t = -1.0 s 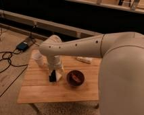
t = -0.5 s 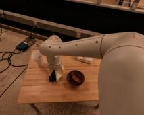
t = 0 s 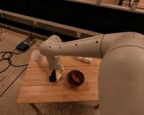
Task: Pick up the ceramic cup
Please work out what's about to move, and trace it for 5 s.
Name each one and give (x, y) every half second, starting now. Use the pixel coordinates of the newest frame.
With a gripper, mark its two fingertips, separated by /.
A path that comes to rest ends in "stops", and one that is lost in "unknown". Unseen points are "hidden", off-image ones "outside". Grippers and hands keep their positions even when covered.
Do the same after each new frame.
robot's right gripper: (51, 77)/(65, 75) (50, 77)/(64, 75) (51, 76)/(64, 75) (51, 71)/(64, 69) (49, 65)/(62, 63) (46, 62)/(58, 59) (41, 60)/(52, 57) (38, 59)/(49, 56) (38, 59)/(48, 55) (38, 60)/(49, 56) (40, 62)/(49, 59)

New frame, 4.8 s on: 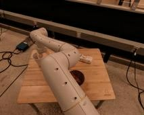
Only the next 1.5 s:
white ceramic cup: (39, 59) (40, 60) (41, 61) (43, 60)
robot's right gripper: (39, 61)/(49, 58) (42, 62)/(47, 60) (44, 61)/(45, 61) (48, 61)/(48, 61)

